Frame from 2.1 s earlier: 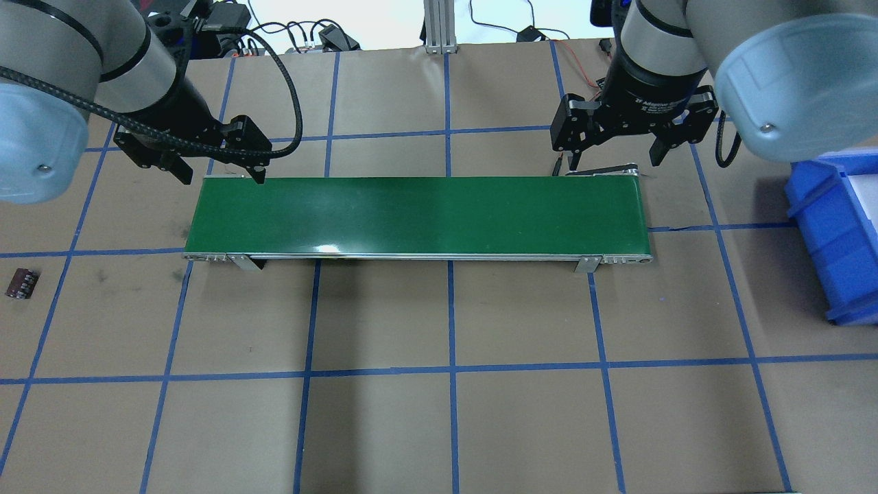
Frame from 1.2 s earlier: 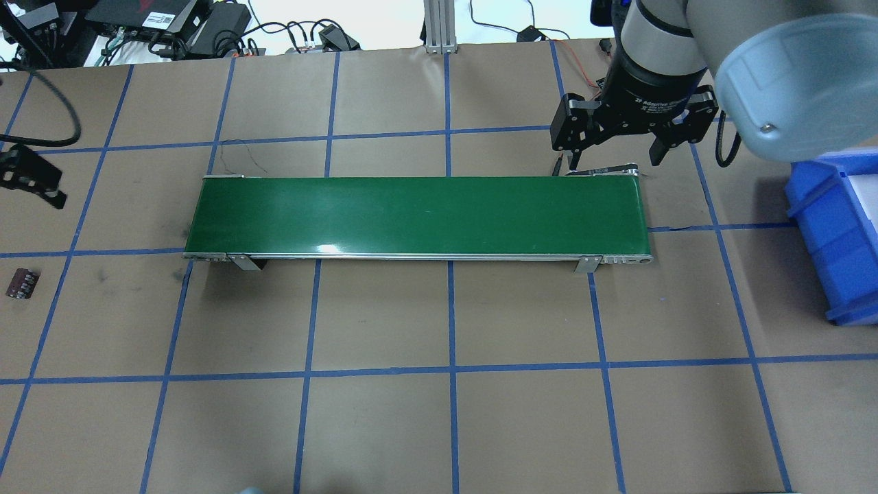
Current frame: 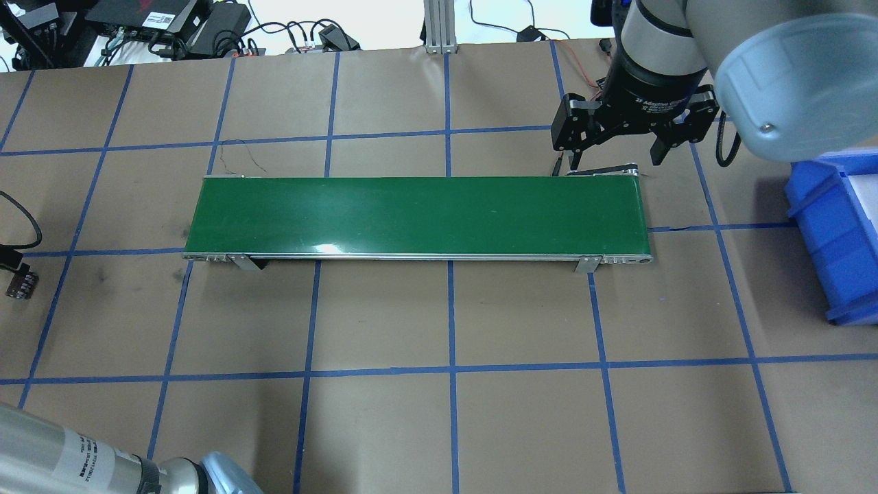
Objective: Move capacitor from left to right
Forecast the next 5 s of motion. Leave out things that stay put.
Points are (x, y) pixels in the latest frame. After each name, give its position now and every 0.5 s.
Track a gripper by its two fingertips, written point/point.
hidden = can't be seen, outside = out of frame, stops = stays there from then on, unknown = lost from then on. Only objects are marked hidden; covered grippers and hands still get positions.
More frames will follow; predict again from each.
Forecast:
small dark cylindrical capacitor: (22, 284) (15, 282) (9, 280) (9, 257) (37, 217) (125, 191) (170, 187) (200, 191) (219, 195) (239, 196) (263, 196)
robot's left gripper: outside/(19, 270) outside/(35, 280) (10, 281)/(26, 282) outside (34, 203)/(53, 205) (124, 178)/(143, 180) (165, 187)/(183, 189) (193, 188)/(209, 189) (204, 192)/(222, 191) (184, 164)/(240, 161) (177, 152)/(240, 150)

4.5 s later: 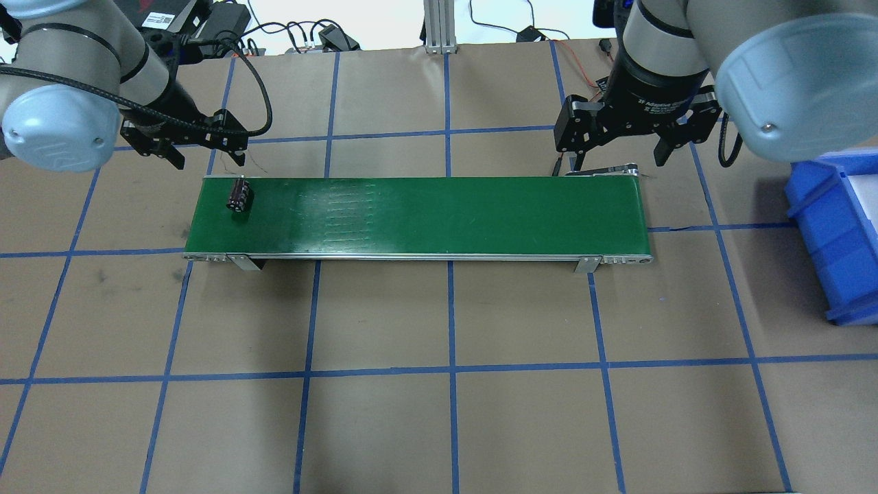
small dark cylindrical capacitor: (239, 196) (263, 196) (287, 196) (312, 196) (335, 196) (359, 196) (384, 195) (409, 195) (434, 195) (458, 195) (484, 195)
robot's right gripper: (579, 165)/(654, 161) (574, 164)/(647, 161) (553, 164)/(615, 161) (544, 177)/(599, 175) (549, 189)/(600, 187) (555, 188)/(606, 188) (554, 186)/(605, 186) (546, 187)/(597, 189) stops

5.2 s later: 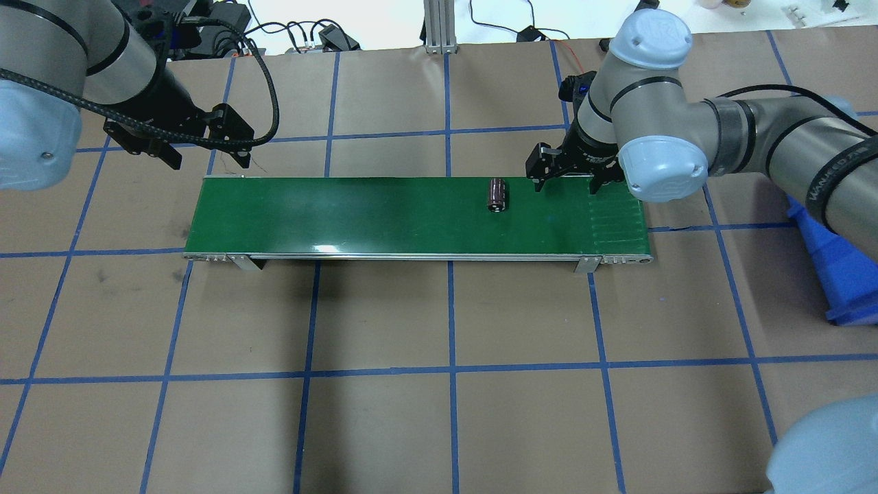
small dark cylindrical capacitor: (497, 195) (522, 195) (547, 195) (580, 191) (638, 174) (696, 157) (783, 145) hidden hidden (877, 222) (877, 222)
robot's right gripper: (540, 183)/(591, 185) (530, 186)/(580, 188) (531, 193)/(581, 194) (550, 194)/(586, 193) (583, 177)/(602, 177) (646, 150)/(668, 149) (767, 144)/(791, 141) outside outside (877, 215)/outside outside

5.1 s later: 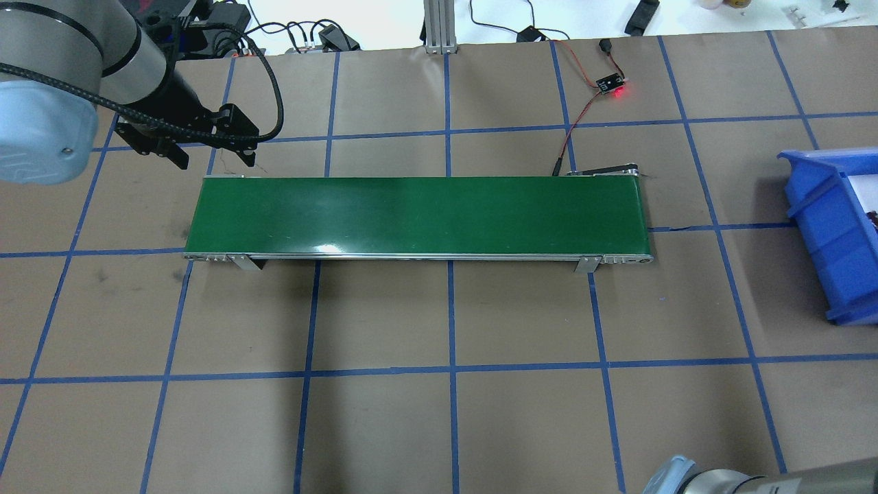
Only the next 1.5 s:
robot's left gripper: (189, 164)/(250, 161) (190, 164)/(251, 161) (193, 168)/(254, 165) (204, 175)/(263, 169)
robot's right gripper: outside (868, 155)/outside (740, 159)/(821, 149) (644, 175)/(722, 165)

